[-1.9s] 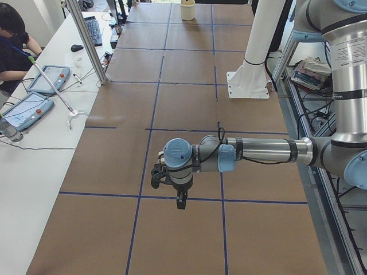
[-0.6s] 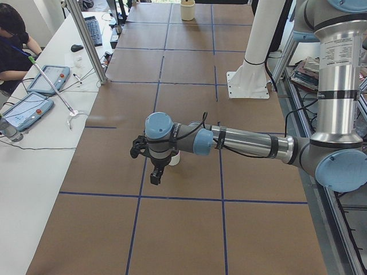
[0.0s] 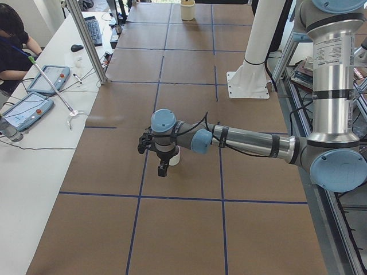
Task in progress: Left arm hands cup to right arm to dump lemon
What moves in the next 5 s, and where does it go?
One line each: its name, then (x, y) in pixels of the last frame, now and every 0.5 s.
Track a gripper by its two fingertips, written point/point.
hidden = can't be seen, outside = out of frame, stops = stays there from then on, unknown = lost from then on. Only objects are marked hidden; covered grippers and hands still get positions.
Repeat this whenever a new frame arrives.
white mug: (172, 157) (172, 157) (172, 157) (172, 157) (172, 157) (172, 157) (172, 157) (172, 156) (172, 150) (168, 132) (165, 113)
robot's left gripper: (164, 175)/(170, 158) (172, 170)/(174, 154) (173, 167)/(173, 152) (172, 168)/(172, 154) (171, 166)/(172, 154) (170, 163)/(171, 155) (171, 162)/(172, 156) (172, 160)/(172, 157) (173, 156)/(173, 155) (170, 139)/(170, 138) (166, 114)/(166, 113)
robot's right gripper: (187, 2)/outside (187, 2)/outside (187, 2)/outside (187, 2)/outside (187, 2)/outside (187, 2)/outside (187, 2)/outside (187, 2)/outside (187, 2)/outside (183, 1)/outside (175, 8)/(169, 4)

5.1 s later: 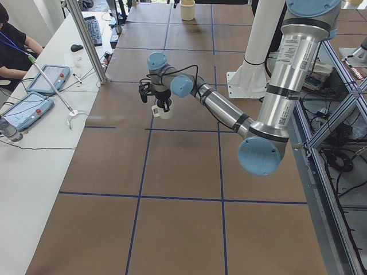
white mug: (164, 109) (165, 97) (166, 85) (168, 74) (174, 69) (177, 66) (180, 63) stops
robot's left gripper: (167, 108)/(167, 107) (171, 89)/(170, 89) (170, 79)/(170, 79) (172, 73)/(172, 73) (179, 67)/(179, 67) (184, 62)/(184, 62) (187, 60)/(187, 60) stops
robot's right gripper: (173, 11)/(167, 7) (169, 31)/(160, 28) (175, 49)/(165, 46) (185, 59)/(175, 55) (187, 61)/(177, 56) stops

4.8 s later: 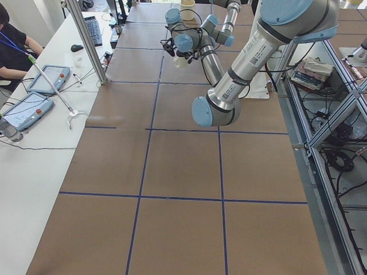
white mug: (181, 61) hidden hidden hidden (160, 36) (164, 22) (169, 5) hidden hidden hidden hidden
robot's left gripper: (187, 59)/(187, 59) (188, 59)/(185, 55) (187, 61)/(179, 51) (181, 86)/(176, 75) (172, 110)/(173, 98) (167, 125)/(170, 113) (167, 125)/(169, 112) stops
robot's right gripper: (188, 62)/(178, 57) (188, 63)/(179, 58) (188, 63)/(179, 58) (181, 61)/(173, 56) (167, 49)/(162, 43) (164, 28)/(161, 22) (172, 7)/(170, 2) outside outside outside outside

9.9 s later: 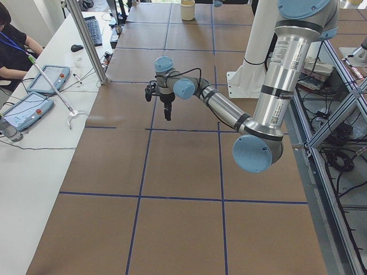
white mug: hidden hidden (181, 2) (167, 12) (154, 24) (157, 42) (159, 58) (162, 64) (164, 69) stops
robot's left gripper: (169, 120)/(170, 108) (170, 119)/(171, 107) (173, 114)/(175, 102) (172, 106)/(175, 94) (173, 96)/(174, 84) (177, 86)/(176, 75) (172, 78)/(169, 68) (170, 74)/(166, 65) (169, 73)/(165, 64) (169, 74)/(165, 65) (168, 74)/(165, 67)
robot's right gripper: outside outside (183, 3)/outside (171, 9)/(165, 5) (158, 28)/(152, 24) (155, 50)/(150, 45) (159, 64)/(154, 57) (165, 71)/(161, 63) (169, 73)/(164, 66) stops

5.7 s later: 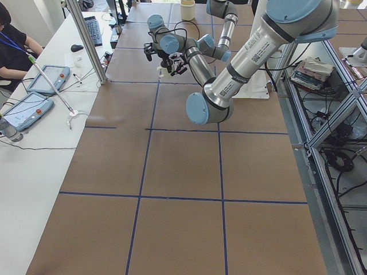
white mug: (165, 70) (165, 70) (166, 71) (161, 74) (153, 80) (149, 87) (156, 98) (167, 118) (181, 144) (176, 149) (171, 155)
robot's left gripper: (170, 73)/(168, 67) (171, 72)/(169, 69) (170, 72)/(170, 71) (168, 73)/(168, 73) (158, 80)/(158, 80) (148, 90)/(148, 90) (157, 101)/(157, 100) (172, 122)/(172, 121) (180, 145)/(180, 145) (175, 156)/(175, 155) (171, 158)/(171, 157)
robot's right gripper: (170, 74)/(165, 66) (170, 74)/(165, 66) (173, 75)/(167, 67) (174, 76)/(168, 68) (174, 76)/(168, 67) (172, 73)/(166, 65) (164, 69)/(159, 60) (156, 56)/(152, 49) (153, 35)/(152, 29) (157, 15)/(155, 11) (165, 9)/(163, 5)

